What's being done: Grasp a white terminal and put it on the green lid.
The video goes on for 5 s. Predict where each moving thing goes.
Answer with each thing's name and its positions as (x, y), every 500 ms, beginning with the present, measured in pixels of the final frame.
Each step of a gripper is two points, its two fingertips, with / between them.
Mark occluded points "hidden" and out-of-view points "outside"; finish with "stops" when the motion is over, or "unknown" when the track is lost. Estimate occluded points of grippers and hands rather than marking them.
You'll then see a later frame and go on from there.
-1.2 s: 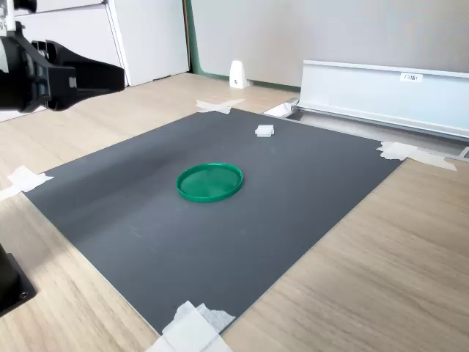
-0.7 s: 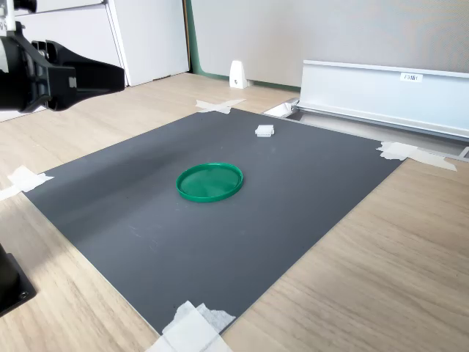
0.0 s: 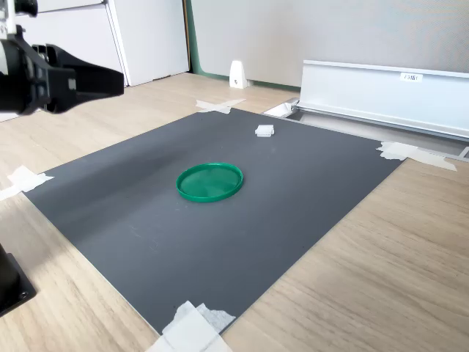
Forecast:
gripper: (115, 81)/(115, 81) (131, 8)/(131, 8) (170, 0)/(170, 0) outside outside (208, 47)/(253, 45) (228, 98)/(272, 97) (247, 93)/(290, 88) (241, 110)/(282, 111) (247, 118)/(289, 117) (247, 131)/(286, 131)

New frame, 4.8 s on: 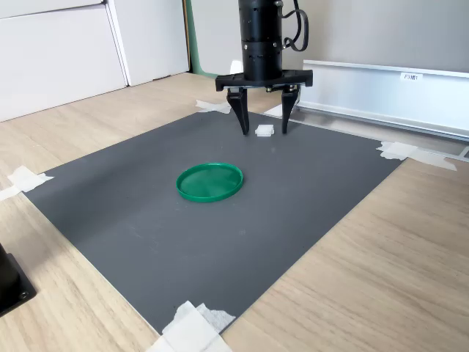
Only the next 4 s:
white terminal block: (265, 131) (265, 131) (249, 84) (201, 100) (203, 158) (212, 174) (218, 180) stops
gripper: (246, 128)/(287, 128) (256, 131)/(276, 131) (238, 82)/(259, 80) (168, 100)/(194, 95) (192, 159)/(219, 156) (201, 177)/(226, 174) (190, 174)/(240, 170) (184, 75)/(212, 65) outside

